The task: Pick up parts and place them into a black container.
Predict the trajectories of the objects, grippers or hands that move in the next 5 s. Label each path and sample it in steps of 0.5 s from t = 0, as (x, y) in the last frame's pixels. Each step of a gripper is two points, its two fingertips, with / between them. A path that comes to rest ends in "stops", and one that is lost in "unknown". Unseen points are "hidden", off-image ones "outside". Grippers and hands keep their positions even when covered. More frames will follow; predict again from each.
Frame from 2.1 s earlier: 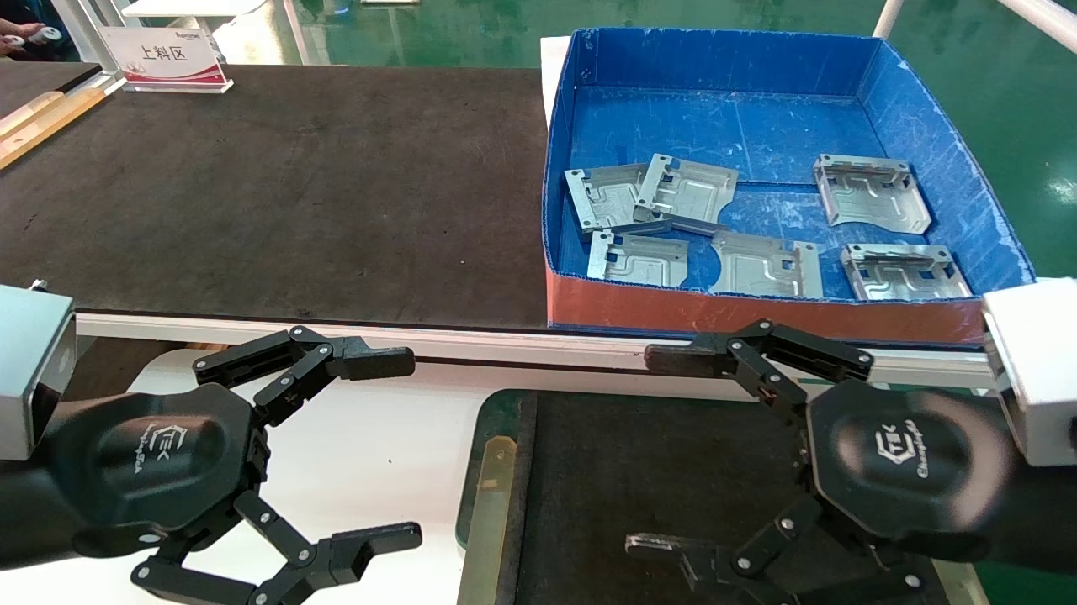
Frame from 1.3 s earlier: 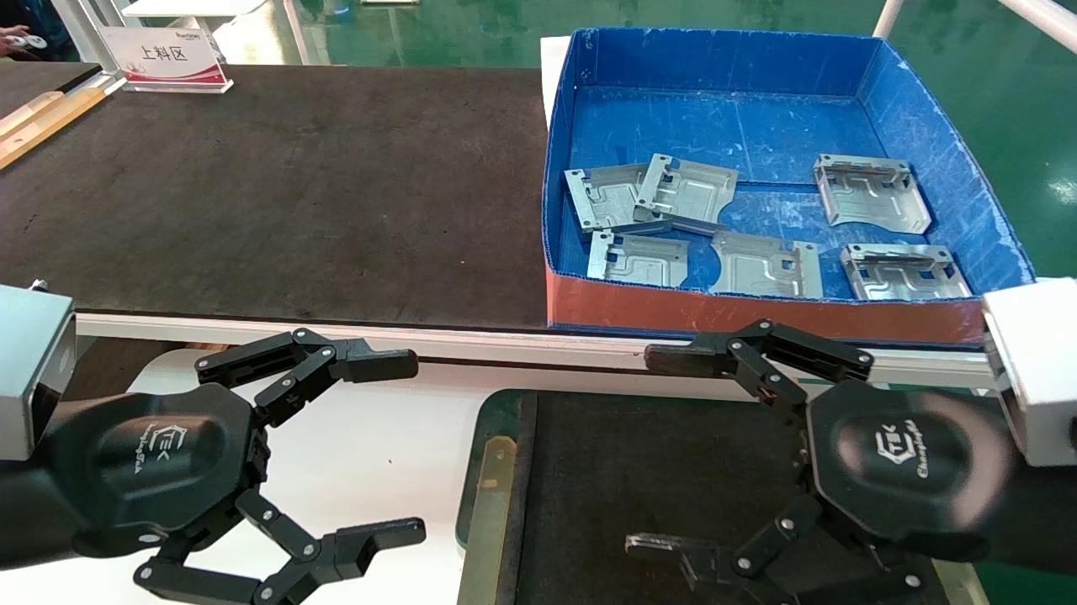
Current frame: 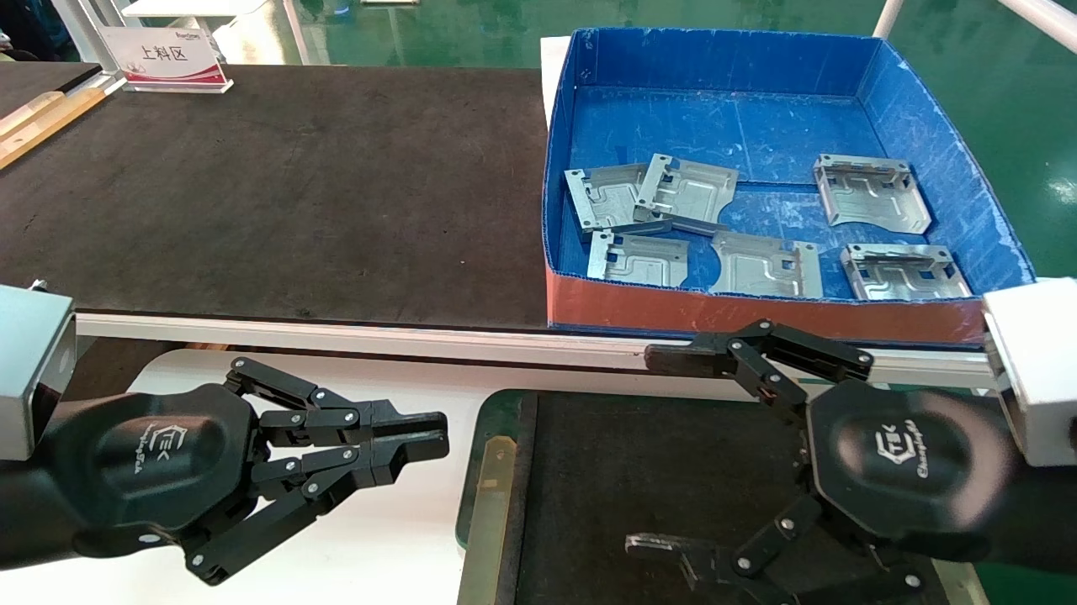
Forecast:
robot's left gripper: (412, 442)/(411, 419) (412, 436)/(412, 425) (410, 452)/(409, 410) (399, 485)/(397, 385) (385, 508)/(384, 370) stops
robot's right gripper: (659, 535)/(664, 387) (659, 535)/(664, 387) (659, 534)/(664, 387) (669, 441)/(687, 326) (722, 254)/(762, 189) (771, 172)/(823, 130) (801, 153)/(859, 130) (804, 172)/(863, 161) (812, 181)/(871, 174) (804, 185)/(862, 184) (807, 186)/(855, 186)

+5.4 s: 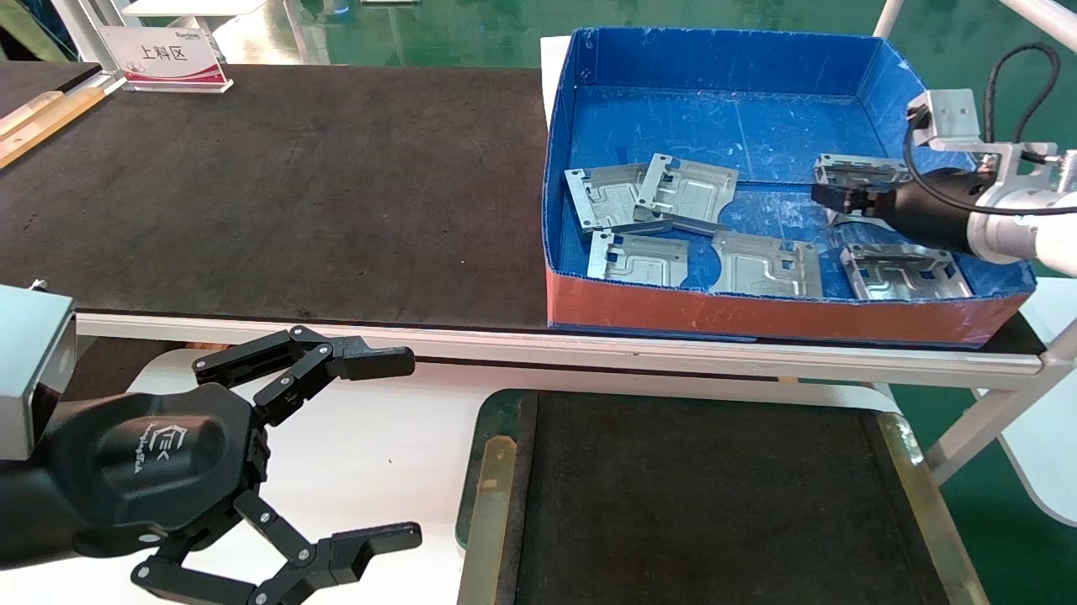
silver metal bracket: (872, 193) (872, 193) (862, 176) (833, 138) (797, 174) (705, 287) (638, 460) (614, 529) (615, 519) (595, 494) (591, 483)
robot's right gripper: (814, 191)/(843, 190) (820, 192)/(829, 192) (824, 176)/(827, 176) (809, 137)/(812, 136) (784, 180)/(786, 178) (717, 305)/(718, 302) (639, 485)/(640, 481) (609, 562)/(611, 557) (597, 552)/(598, 549) (585, 534)/(585, 531) (584, 525)/(584, 521)

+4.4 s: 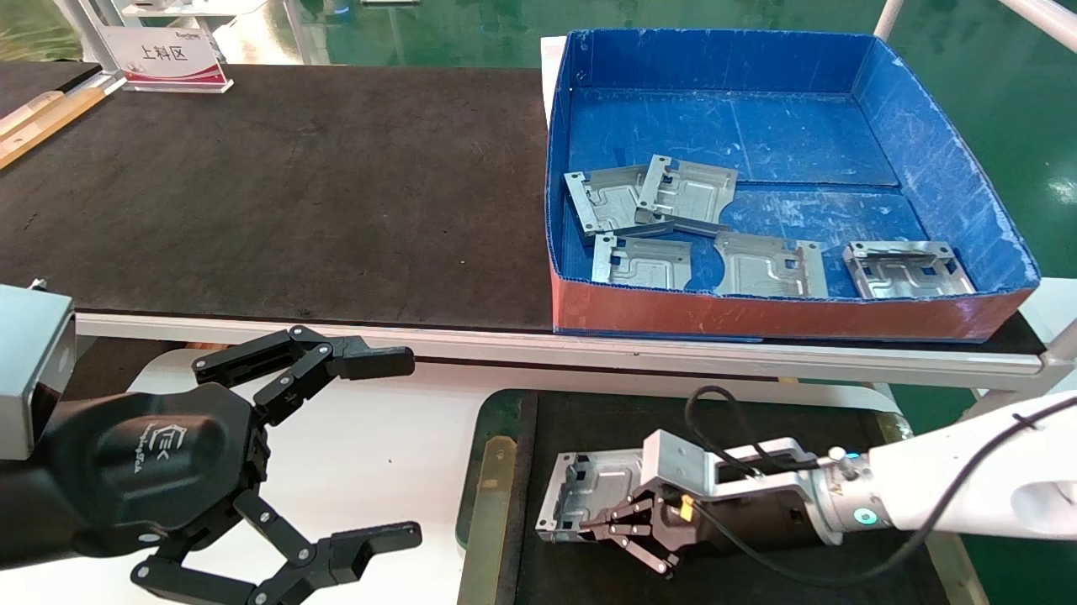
silver metal bracket: (596, 496) (592, 485) (588, 474) (590, 470) (587, 478) stops
robot's right gripper: (585, 537)/(586, 533) (584, 526)/(584, 523) (584, 520)/(584, 516) (589, 517)/(589, 513) (589, 515)/(588, 508) (589, 484)/(590, 456) (607, 405)/(615, 338) (640, 380)/(650, 272) (644, 379)/(654, 268) (644, 409)/(653, 293) (647, 446)/(655, 322)

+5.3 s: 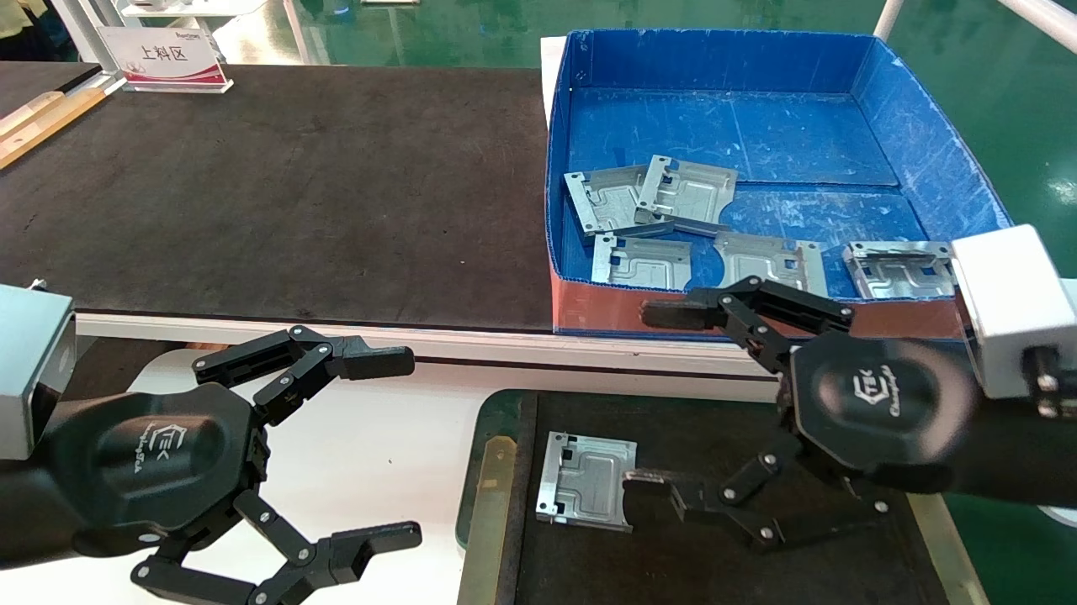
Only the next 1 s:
robot's right gripper: (650, 471)/(657, 340) (657, 516)/(662, 374) (660, 540)/(666, 390)

